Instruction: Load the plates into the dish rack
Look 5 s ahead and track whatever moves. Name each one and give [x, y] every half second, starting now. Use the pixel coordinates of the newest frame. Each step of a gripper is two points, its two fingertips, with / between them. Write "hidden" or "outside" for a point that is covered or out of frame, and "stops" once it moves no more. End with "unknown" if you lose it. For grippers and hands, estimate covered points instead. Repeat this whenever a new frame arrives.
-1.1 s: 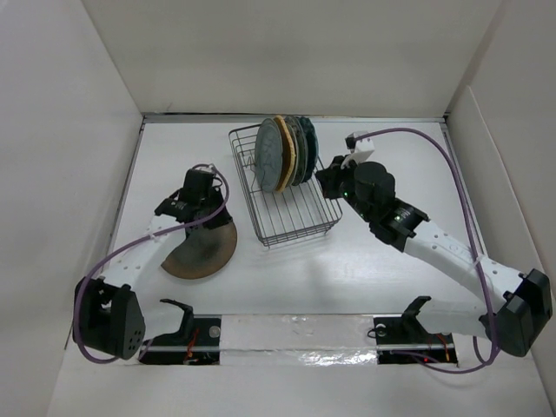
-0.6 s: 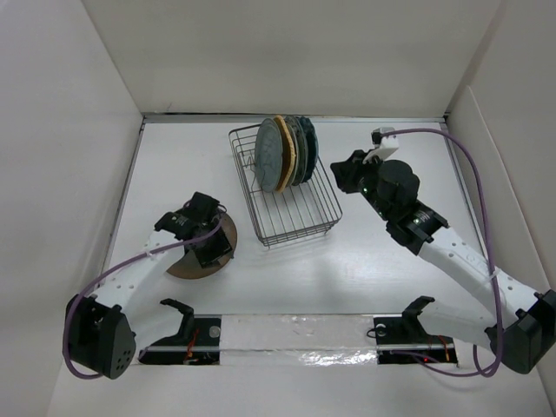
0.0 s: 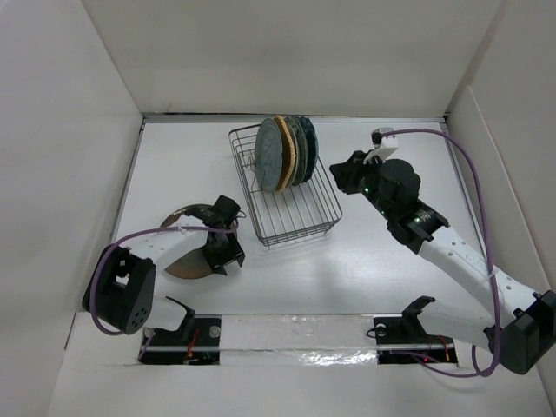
brown speckled plate: [195, 242] [179, 222] [180, 222] [180, 222] [180, 222] [182, 215] [184, 208] [184, 204] [185, 200] [188, 192] [195, 177]
robot's left gripper: [226, 272]/[239, 265] [219, 239]/[231, 233] [211, 183]/[223, 177] [138, 249]/[148, 233] [155, 259]/[167, 238] [170, 258]/[179, 239] [173, 236]/[178, 216] [181, 239]/[184, 223] [180, 230]/[180, 226] [161, 221]/[162, 218] [154, 209]/[155, 206]
robot's right gripper: [332, 165]/[335, 164] [326, 168]/[330, 167] [322, 173]/[326, 172] [314, 179]/[318, 178] [309, 185]/[312, 183] [306, 188]/[309, 186] [303, 191]/[306, 189] [303, 190]/[306, 189] [302, 191]/[306, 190] [293, 196]/[302, 191] [265, 202]/[282, 192]

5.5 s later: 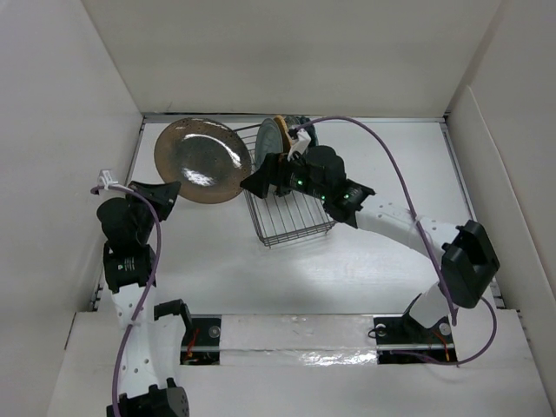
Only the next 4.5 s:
brown speckled plate: [202, 161] [225, 152] [239, 147] [265, 133] [270, 124] [259, 138] [256, 146] [257, 155] stops
robot's left gripper: [175, 183]/[177, 181] [192, 176]/[194, 173] [195, 186]/[202, 180] [194, 182]/[210, 173] [210, 185]/[229, 180] [210, 186]/[228, 182] [208, 187]/[227, 182] [207, 187]/[227, 182] [200, 174]/[220, 171] unknown
robot's right gripper: [241, 184]/[260, 179] [240, 178]/[255, 176] [250, 173]/[251, 173] [292, 148]/[294, 148] [285, 137]/[287, 137] [280, 146]/[282, 146] [270, 160]/[272, 159] [249, 152]/[279, 152] [344, 141]/[375, 149] unknown

